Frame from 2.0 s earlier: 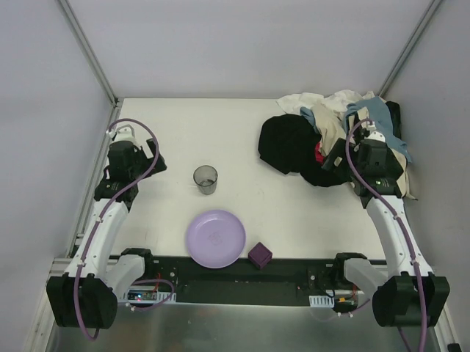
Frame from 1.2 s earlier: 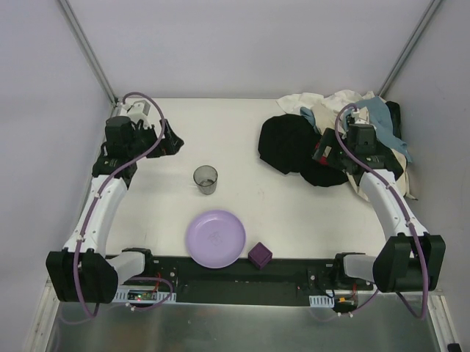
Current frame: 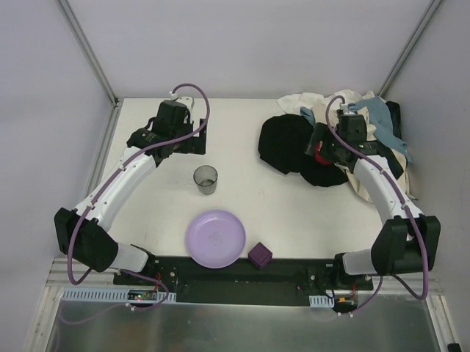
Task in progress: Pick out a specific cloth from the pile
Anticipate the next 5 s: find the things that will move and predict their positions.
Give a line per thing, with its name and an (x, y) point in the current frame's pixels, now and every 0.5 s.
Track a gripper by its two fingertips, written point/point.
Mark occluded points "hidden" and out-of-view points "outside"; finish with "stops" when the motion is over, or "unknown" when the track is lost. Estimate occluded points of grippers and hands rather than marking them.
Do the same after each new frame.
black daisy-print shirt: (292, 143) (292, 143) (292, 143) (293, 141) (309, 127) (329, 126) (330, 136) (325, 136) stops
red cloth: (322, 151) (322, 151) (322, 151) (323, 150) (329, 145) (340, 150) (336, 156) (336, 156) hidden hidden hidden
beige cloth: (352, 150) (352, 150) (352, 152) (352, 153) (362, 151) (373, 159) (366, 176) stops
grey-blue cloth: (371, 123) (371, 123) (371, 123) (371, 123) (369, 114) (375, 112) (377, 121) stops
robot's left gripper: (180, 142)/(207, 145) (180, 142)/(206, 146) (181, 141)/(207, 144) (181, 141)/(207, 145) (181, 143)/(207, 147) (183, 146)/(208, 149) (189, 145)/(214, 147) (192, 138)/(217, 141) (193, 141)/(216, 146) (193, 145)/(216, 149) (192, 145)/(216, 150)
robot's right gripper: (308, 149)/(332, 151) (302, 143)/(324, 144) (309, 145)/(312, 146) (310, 138)/(311, 138) (340, 106)/(341, 106) (382, 117)/(382, 118) (365, 152)/(366, 153) (358, 137)/(380, 149) (348, 124)/(372, 133) (305, 149)/(325, 158) (295, 148)/(311, 161)

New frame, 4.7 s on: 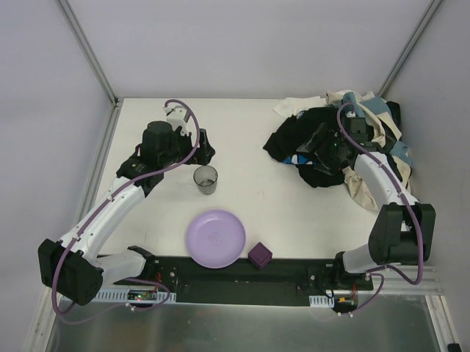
black daisy-print shirt: (325, 136) (326, 136) (327, 136) (327, 134) (328, 130) (339, 122) (358, 110) (358, 119) (353, 130) stops
red cloth: hidden hidden (336, 156) (336, 156) (335, 154) (338, 150) (344, 145) (341, 148) (337, 152) (337, 153) hidden
robot's left gripper: (193, 145)/(216, 150) (192, 145)/(216, 150) (193, 146)/(217, 151) (194, 147)/(217, 152) (195, 147)/(218, 152) (196, 148)/(219, 152) (196, 147)/(219, 152) (197, 148)/(220, 153) (198, 149)/(221, 152) (200, 150)/(222, 153) (203, 151)/(224, 155)
robot's right gripper: (299, 150)/(318, 161) (294, 150)/(310, 163) (298, 150)/(313, 164) (307, 148)/(310, 152) (310, 148)/(310, 148) (331, 118)/(331, 118) (386, 93)/(386, 93) (396, 116)/(396, 116) (371, 154)/(372, 154) (364, 147)/(382, 162) (359, 140)/(379, 154)

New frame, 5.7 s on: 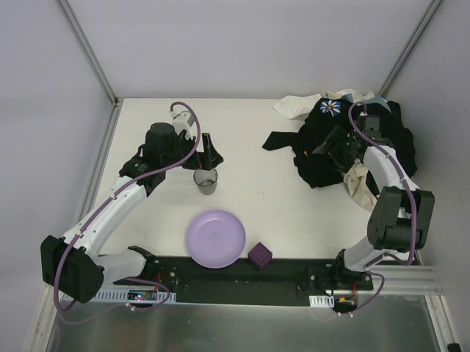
black daisy-print shirt: (351, 133) (353, 126) (368, 116) (368, 120) (366, 126) (365, 131) (365, 131) (365, 131) (366, 129) (372, 121) (379, 113)
red cloth: hidden (336, 148) (341, 142) (338, 142) (334, 144) (331, 144) (331, 144) (331, 144) (333, 143) (339, 138) (346, 133)
beige cloth: (366, 180) (365, 177) (366, 174) (365, 177) (365, 180) (364, 182) (364, 182) (364, 182) (365, 180) (371, 172) (376, 165)
robot's left gripper: (204, 154)/(224, 158) (204, 154)/(224, 158) (206, 156)/(226, 159) (208, 151)/(228, 154) (208, 150)/(228, 152) (204, 147)/(225, 149) (206, 146)/(226, 149) (218, 141)/(237, 141) (238, 148)/(257, 148) (254, 154)/(273, 152) (269, 152)/(287, 147)
robot's right gripper: (316, 153)/(332, 161) (339, 128)/(340, 128) (401, 98)/(402, 99) (370, 154)/(370, 154) (357, 151)/(376, 162) (366, 131)/(389, 143) (334, 153)/(356, 162) (331, 160)/(353, 168) (340, 158)/(350, 162) (347, 156)/(348, 157) (372, 134)/(374, 135)

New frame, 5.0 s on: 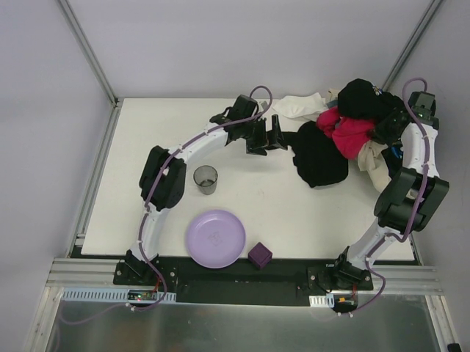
plain black cloth: (314, 155) (314, 155) (314, 155) (304, 156) (284, 158) (288, 159) (291, 161) (287, 157) (260, 137) (204, 109) (167, 115)
black daisy-print shirt: (379, 113) (380, 114) (381, 114) (381, 114) (381, 114) (381, 115) (381, 115) (379, 117) (373, 123) (368, 130) (366, 133)
red cloth: (347, 133) (348, 133) (349, 133) (348, 134) (345, 134) (345, 134) (345, 134) (343, 136) (337, 141) (330, 145) (328, 146)
beige cloth: (376, 164) (377, 166) (377, 166) (377, 167) (377, 168) (377, 168) (377, 168) (375, 170) (370, 177) (366, 183) (365, 185)
robot's left gripper: (271, 152)/(289, 147) (294, 164)/(311, 155) (308, 167)/(318, 159) (304, 165)/(304, 165) (277, 155)/(286, 152) (273, 160)/(294, 160) (285, 170)/(293, 171) (288, 167)/(288, 167) (265, 115)/(265, 115) (211, 76)/(211, 76) (161, 75)/(161, 75)
robot's right gripper: (373, 134)/(375, 135) (377, 135)/(379, 136) (377, 135)/(378, 137) (376, 136)/(378, 137) (376, 136)/(377, 138) (376, 136)/(377, 138) (375, 137)/(377, 138) (375, 138)/(376, 139) (366, 136)/(380, 149) (350, 138)/(367, 153) (338, 143)/(357, 156)

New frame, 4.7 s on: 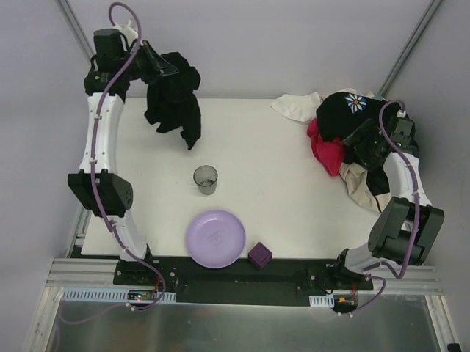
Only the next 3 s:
plain black cloth: (174, 98) (160, 129) (162, 141) (163, 147) stops
robot's left gripper: (177, 67)/(177, 67) (166, 100)/(166, 100) (173, 149)/(173, 149) (163, 157)/(177, 144) (157, 162)/(176, 151) (165, 169)/(190, 168) (161, 183)/(187, 181)
robot's right gripper: (343, 142)/(361, 156) (332, 145)/(351, 156) (313, 160)/(333, 167) (306, 162)/(326, 169) (297, 165)/(318, 170) (302, 165)/(324, 169) (306, 176)/(329, 178)

